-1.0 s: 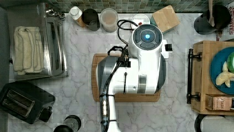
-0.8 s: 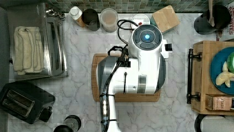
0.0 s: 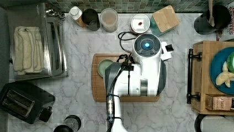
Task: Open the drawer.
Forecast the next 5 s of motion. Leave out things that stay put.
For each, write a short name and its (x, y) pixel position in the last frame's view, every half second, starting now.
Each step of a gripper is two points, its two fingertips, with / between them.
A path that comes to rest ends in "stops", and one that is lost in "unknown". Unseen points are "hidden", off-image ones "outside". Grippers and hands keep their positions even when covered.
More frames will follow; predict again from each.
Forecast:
wooden drawer with black handle: (217, 77) (217, 77) (217, 77) (217, 77) (217, 77) (217, 77) (217, 77) (217, 77) (214, 77) (211, 77) (203, 76)
gripper: (153, 69)/(137, 61) (171, 72)/(153, 69) (195, 76)/(176, 73) (203, 71)/(184, 71) (201, 70)/(182, 72) (200, 68)/(183, 70) (197, 69)/(180, 70) (196, 72)/(180, 73) (193, 78)/(178, 77) (188, 79)/(173, 76) (177, 78)/(163, 73)

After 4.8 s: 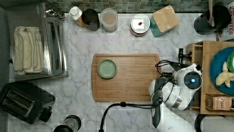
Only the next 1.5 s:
wooden drawer with black handle: (209, 77) (193, 76) (181, 75) (181, 75)
gripper: (182, 78)/(167, 75) (167, 77)/(153, 73) (153, 76)/(139, 76) (153, 77)/(138, 76)

